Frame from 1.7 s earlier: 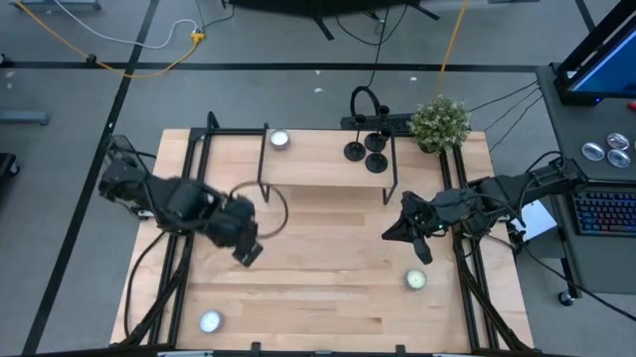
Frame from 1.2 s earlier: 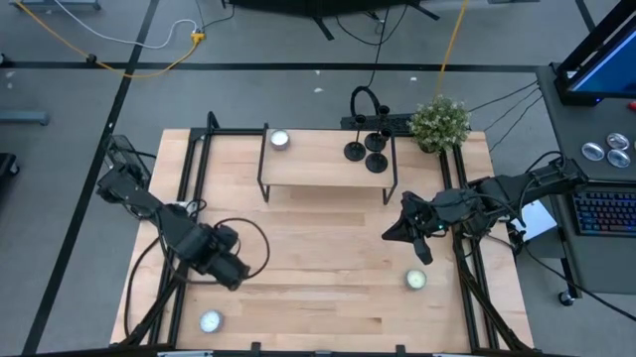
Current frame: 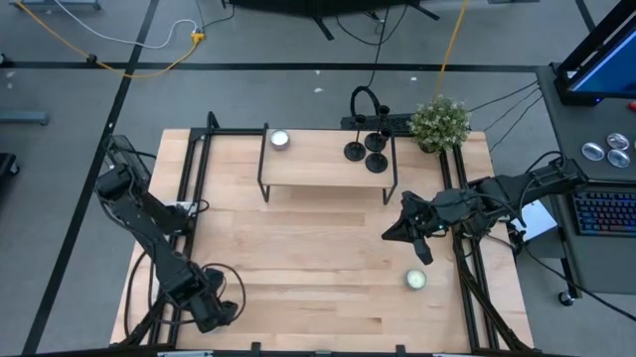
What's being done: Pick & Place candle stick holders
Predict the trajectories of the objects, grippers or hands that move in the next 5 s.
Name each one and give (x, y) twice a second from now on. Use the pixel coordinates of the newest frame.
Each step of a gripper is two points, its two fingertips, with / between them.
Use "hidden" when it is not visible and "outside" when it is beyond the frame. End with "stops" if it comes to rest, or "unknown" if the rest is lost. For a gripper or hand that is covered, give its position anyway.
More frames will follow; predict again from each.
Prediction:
robot's left gripper: (194, 310)/(220, 320) (198, 313)/(223, 323) (195, 316)/(220, 325) (200, 317)/(225, 326) (201, 320)/(226, 329) (201, 318)/(225, 326) (206, 317)/(226, 323) (211, 314)/(231, 318) (227, 302)/(246, 307) (246, 285)/(264, 292) (249, 250)/(265, 260)

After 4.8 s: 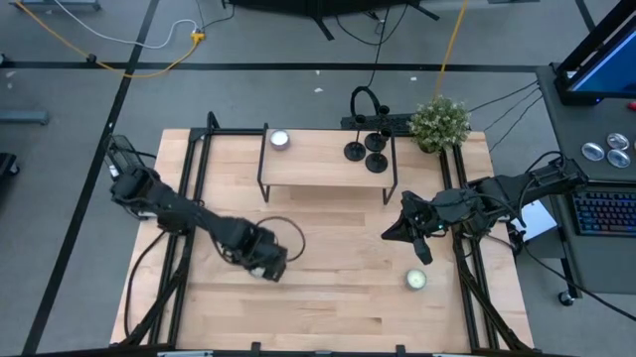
light blue candle tin: (258, 268) (261, 214) (274, 172) (282, 159) stops
robot's left gripper: (250, 266)/(267, 275) (253, 213)/(271, 224) (272, 164)/(289, 174) (275, 157)/(290, 169) (269, 158)/(283, 170) (267, 159)/(282, 172) (265, 159)/(284, 175) (257, 152)/(279, 164) (248, 147)/(270, 164) (256, 182)/(274, 201) (248, 200)/(264, 217)
robot's right gripper: (382, 237)/(382, 237) (382, 237)/(382, 237) (382, 237)/(382, 237) (382, 236)/(382, 236) (382, 236)/(382, 236) (382, 236)/(382, 236) (382, 236)/(382, 236) (382, 237)/(382, 237) (400, 252)/(400, 252) (428, 260)/(428, 260) (429, 272)/(432, 269)

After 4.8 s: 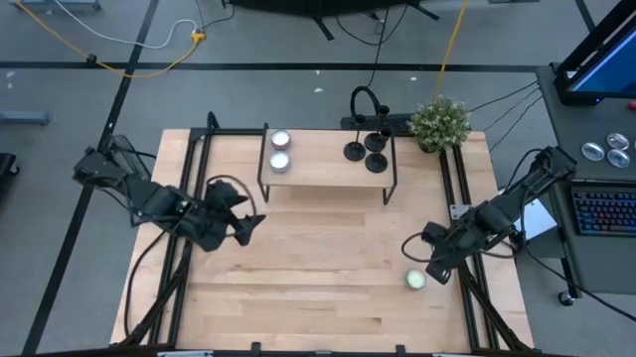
robot's right gripper: (433, 267)/(434, 267) (422, 279)/(427, 272) (420, 279)/(427, 271) (419, 281)/(427, 273) (419, 281)/(427, 273) (417, 284)/(428, 270) (415, 283)/(424, 264) (423, 291)/(430, 272) (422, 298)/(426, 283) (418, 292)/(420, 284) (417, 291)/(418, 284)

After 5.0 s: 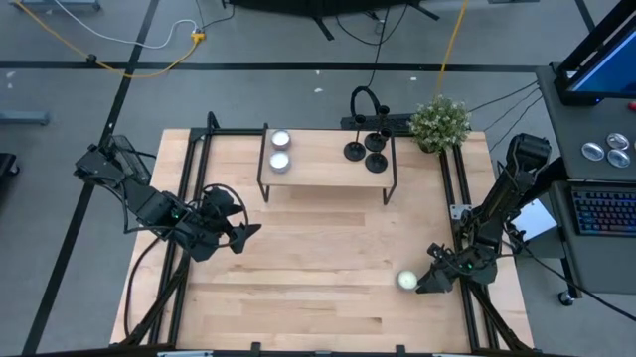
robot's right gripper: (417, 291)/(418, 284) (418, 294)/(419, 285) (414, 289)/(421, 276) (414, 283)/(423, 265) (409, 279)/(419, 262) (412, 284)/(419, 264) (421, 290)/(430, 268) (413, 287)/(422, 265) (409, 288)/(417, 265) (411, 290)/(417, 267) (413, 291)/(419, 269)

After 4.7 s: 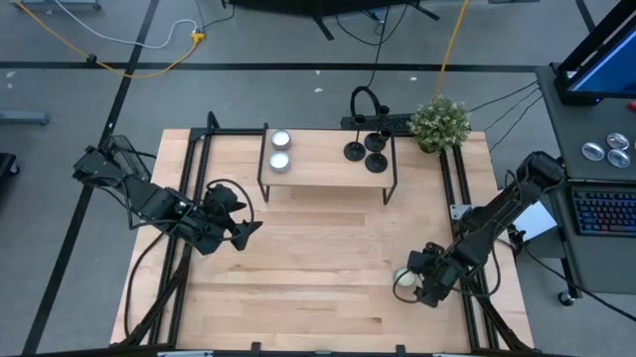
robot's right gripper: (414, 293)/(419, 270) (412, 287)/(418, 264) (411, 286)/(419, 264) (408, 288)/(416, 267) (399, 289)/(405, 269) (400, 284)/(408, 264) (401, 285)/(409, 265) (400, 284)/(409, 263) (398, 285)/(407, 264) stops

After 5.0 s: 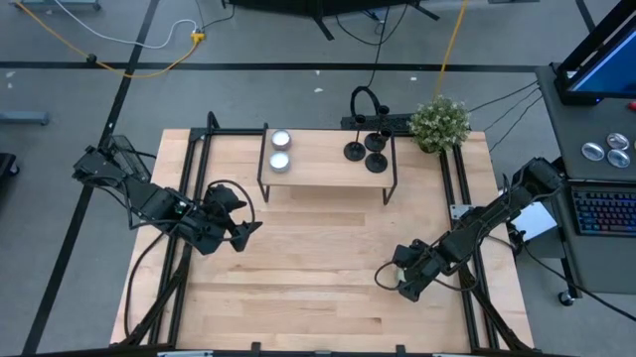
pale green candle tin: (407, 276) (407, 274) (407, 273) (407, 272) (406, 271) (396, 263) (370, 238) (339, 200) (319, 178) (315, 171) (317, 169)
robot's right gripper: (396, 288)/(404, 267) (397, 286)/(405, 265) (398, 285)/(407, 265) (399, 281)/(407, 264) (400, 279)/(407, 264) (390, 279)/(396, 263) (367, 250)/(372, 233) (328, 208)/(336, 190) (309, 180)/(320, 165) (307, 174)/(319, 161) (308, 171)/(321, 158)

